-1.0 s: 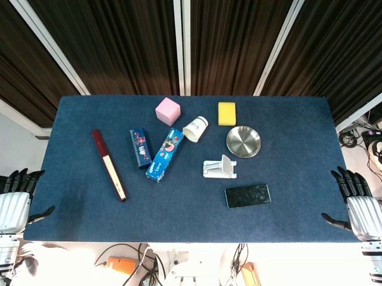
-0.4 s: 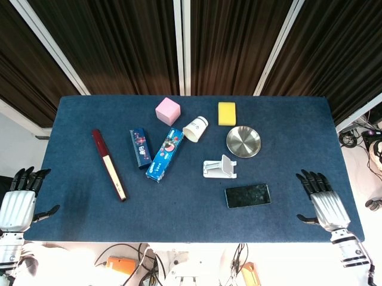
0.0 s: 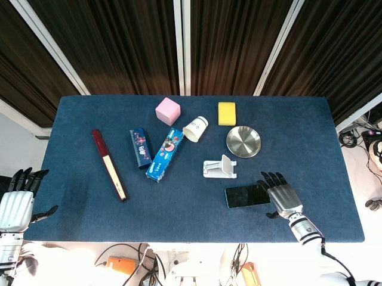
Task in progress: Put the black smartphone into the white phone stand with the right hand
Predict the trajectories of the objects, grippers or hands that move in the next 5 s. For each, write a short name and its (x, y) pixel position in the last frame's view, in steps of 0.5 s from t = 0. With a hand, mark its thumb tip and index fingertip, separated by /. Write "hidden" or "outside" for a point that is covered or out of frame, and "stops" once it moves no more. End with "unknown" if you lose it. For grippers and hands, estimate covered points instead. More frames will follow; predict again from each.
black smartphone: (248, 196) (248, 196) (248, 196) (252, 197) (254, 195) (252, 192) (252, 183) (244, 168) (237, 159) (232, 158) (229, 159)
right robot hand: (267, 214)/(258, 181) (246, 213)/(235, 183) (245, 212)/(238, 184) (248, 210)/(244, 183) (249, 208)/(245, 183) (248, 204)/(243, 180) (246, 195)/(243, 170) (238, 180)/(239, 154) (233, 170)/(234, 146) (229, 169)/(230, 146) (226, 170)/(227, 148)

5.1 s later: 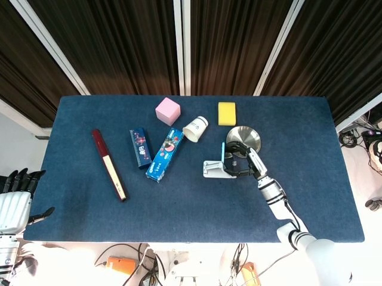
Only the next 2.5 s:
right robot hand: (225, 170)/(226, 148) (226, 170)/(227, 148) (224, 172)/(224, 150) (223, 173)/(224, 151) (226, 175)/(227, 141) (251, 175)/(256, 135)

